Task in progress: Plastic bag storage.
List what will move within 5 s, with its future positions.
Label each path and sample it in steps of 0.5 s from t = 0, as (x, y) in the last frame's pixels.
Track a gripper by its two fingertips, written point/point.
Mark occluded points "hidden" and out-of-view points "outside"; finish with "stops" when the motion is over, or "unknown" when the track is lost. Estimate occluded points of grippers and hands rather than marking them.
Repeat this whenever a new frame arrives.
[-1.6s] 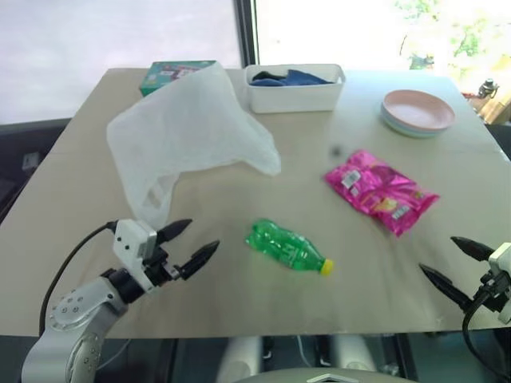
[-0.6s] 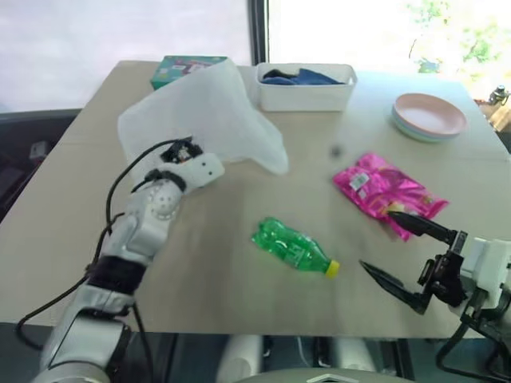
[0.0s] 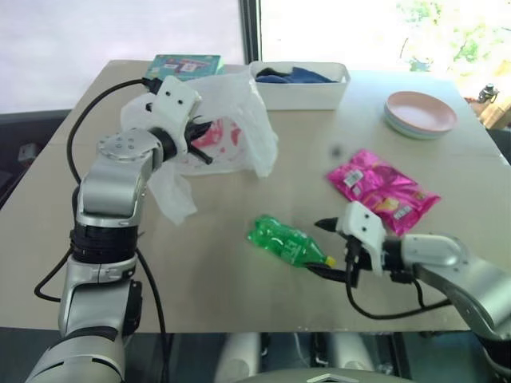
white plastic bag: (200, 136) (212, 143) (223, 150) (234, 154) (239, 149) (241, 147) (244, 148) (243, 146) (242, 144) (240, 142) (237, 139)
green plastic bottle: (289, 243) (286, 224) (284, 204) (282, 182) hidden hidden hidden hidden hidden hidden hidden
pink snack packet: (382, 191) (381, 190) (379, 189) (377, 187) (374, 186) (375, 186) (377, 187) (366, 184) (339, 174) (318, 156) (298, 141)
left gripper: (208, 120)/(212, 123) (228, 123)/(233, 126) (249, 126)/(253, 129) (259, 130)/(262, 134) (261, 128)/(265, 131) (257, 128)/(261, 131) (253, 130)/(257, 133) (250, 127)/(254, 130) (247, 126)/(251, 129) (243, 127)/(247, 131) (241, 124)/(245, 127)
right gripper: (315, 223)/(303, 265) (302, 212)/(289, 246) (288, 200)/(274, 226) (279, 177)/(266, 197) (267, 151)/(255, 160) (308, 157)/(292, 170) (366, 175)/(350, 194) (376, 187)/(370, 195) (359, 180)/(356, 186) (343, 157)/(341, 164) (325, 138)/(325, 146)

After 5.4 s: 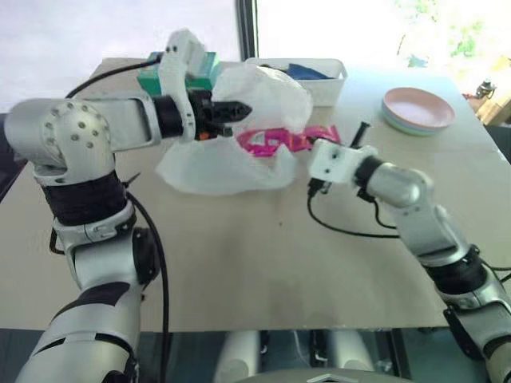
white plastic bag: (234, 134) (219, 139) (230, 139) (230, 138) (228, 139) (225, 140) (226, 134) (227, 128) (226, 126) (221, 125) (208, 122)
pink snack packet: (287, 141) (244, 155) (283, 139) (281, 131) (289, 141) (286, 137) (284, 132) (289, 122) (279, 129) (249, 135) (262, 129)
left gripper: (248, 106)/(252, 109) (242, 108)/(246, 111) (245, 117)/(249, 120) (244, 117)/(248, 120) (245, 111)/(249, 114) (241, 130)/(245, 134) (243, 112)/(247, 114) (245, 92)/(250, 94) (243, 85)/(247, 88) (225, 103)/(229, 106) (189, 108)/(193, 110)
right gripper: (307, 138)/(307, 144) (266, 148)/(267, 154) (296, 140)/(294, 145) (295, 140)/(293, 145) (305, 151)/(302, 156) (303, 141)/(299, 145) (300, 139)/(296, 143) (307, 128)/(303, 132) (302, 135)/(300, 140) (273, 136)/(275, 142) (285, 124)/(287, 131)

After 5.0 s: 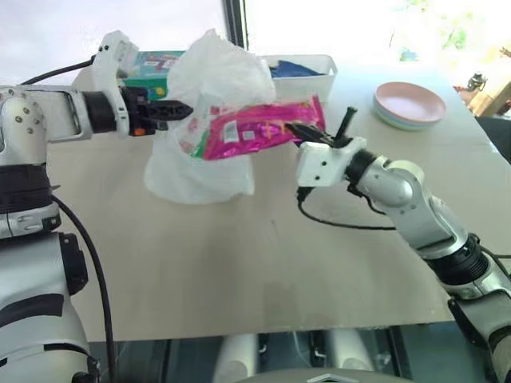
white plastic bag: (208, 122) (212, 122) (219, 125) (226, 129) (232, 132) (239, 141) (248, 143) (241, 144) (243, 141) (245, 137) (241, 127)
pink snack packet: (262, 129) (262, 131) (259, 139) (247, 146) (236, 154) (260, 157) (270, 174) (270, 174) (271, 174) (272, 174) (270, 163)
left gripper: (189, 108)/(193, 110) (193, 88)/(197, 91) (214, 85)/(218, 87) (247, 85)/(251, 87) (279, 85)/(284, 88) (262, 104)/(271, 105) (255, 121)/(269, 131) (254, 200)/(268, 217) (278, 194)/(289, 205) (303, 187)/(310, 192) (273, 149)/(278, 151)
right gripper: (285, 124)/(287, 131) (276, 129)/(278, 134) (271, 133)/(271, 138) (256, 132)/(255, 137) (241, 130)/(239, 136) (299, 120)/(283, 161) (339, 120)/(312, 152) (321, 104)/(306, 121) (328, 104)/(318, 116) (336, 104)/(330, 111) (337, 95)/(334, 99)

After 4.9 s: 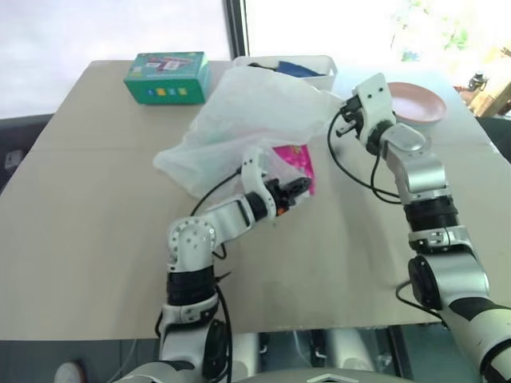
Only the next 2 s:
white plastic bag: (246, 136) (219, 92) (245, 72) (279, 92) (297, 137)
pink snack packet: (273, 173) (260, 121) (257, 68) (268, 87) (267, 134)
left gripper: (307, 179)/(311, 181) (138, 30)/(144, 30) outside (212, 104)/(216, 106) (208, 157)/(212, 160)
right gripper: (341, 105)/(338, 109) (324, 55)/(320, 59) outside (406, 82)/(402, 86) (387, 162)/(383, 165)

